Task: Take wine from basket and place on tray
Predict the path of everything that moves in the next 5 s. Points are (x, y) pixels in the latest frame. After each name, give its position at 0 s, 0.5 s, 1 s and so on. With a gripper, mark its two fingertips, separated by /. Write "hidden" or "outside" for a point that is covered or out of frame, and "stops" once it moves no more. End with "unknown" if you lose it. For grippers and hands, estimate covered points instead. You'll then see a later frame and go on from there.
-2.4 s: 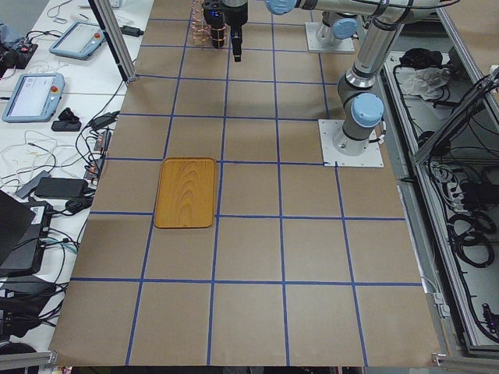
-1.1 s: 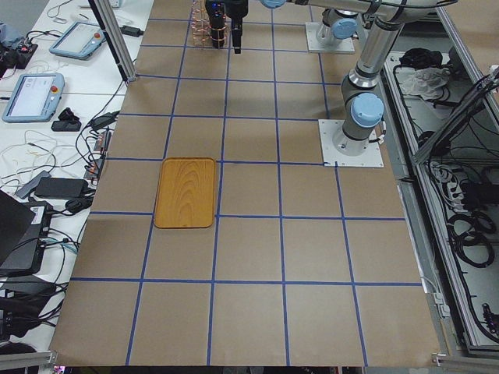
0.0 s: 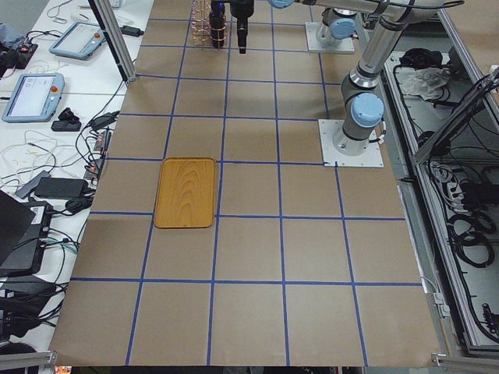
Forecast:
robot's right gripper: outside outside outside outside outside outside (220, 1)/outside (219, 1)/outside outside stops

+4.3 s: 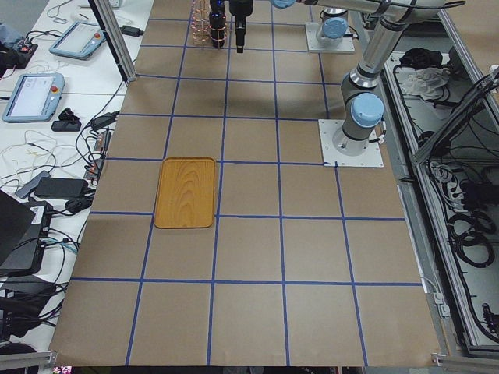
dark wine bottle: (218, 21) (217, 15) (218, 9) (221, 6) (225, 3) (227, 10) (230, 18) (233, 30) (237, 47) (240, 65) (243, 78)
robot's right gripper: outside outside outside outside outside outside outside (234, 9)/(234, 6) (236, 40)/(236, 36) (242, 57)/(242, 53) (244, 60)/(244, 55)

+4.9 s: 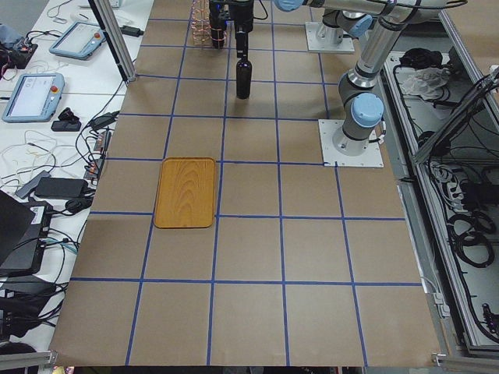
robot's left gripper: (240, 58)/(240, 41) (241, 55)/(241, 38) (243, 53)/(242, 35) (248, 49)/(246, 32) (246, 52)/(245, 37) (242, 57)/(241, 43) (244, 62)/(243, 48) (244, 64)/(242, 50) (245, 65)/(244, 53) (244, 65)/(243, 54) (243, 63)/(242, 58)
robot's right gripper: (244, 60)/(244, 56) (241, 52)/(241, 44) (232, 24)/(233, 12) outside outside outside stops

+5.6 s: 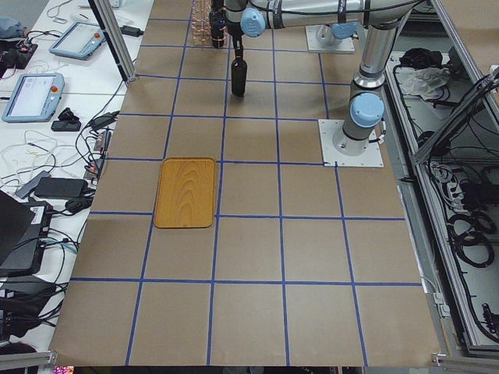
dark wine bottle: (239, 75) (224, 87) (211, 105) (202, 137) (196, 157) stops
robot's left gripper: (238, 60)/(237, 55) (223, 62)/(222, 57) (209, 93)/(208, 87) (197, 130)/(197, 123) (190, 148)/(191, 140) (190, 150)/(190, 143) (189, 152)/(189, 140) (191, 143)/(191, 128) (199, 100)/(200, 87) (216, 69)/(217, 58) (236, 52)/(236, 41)

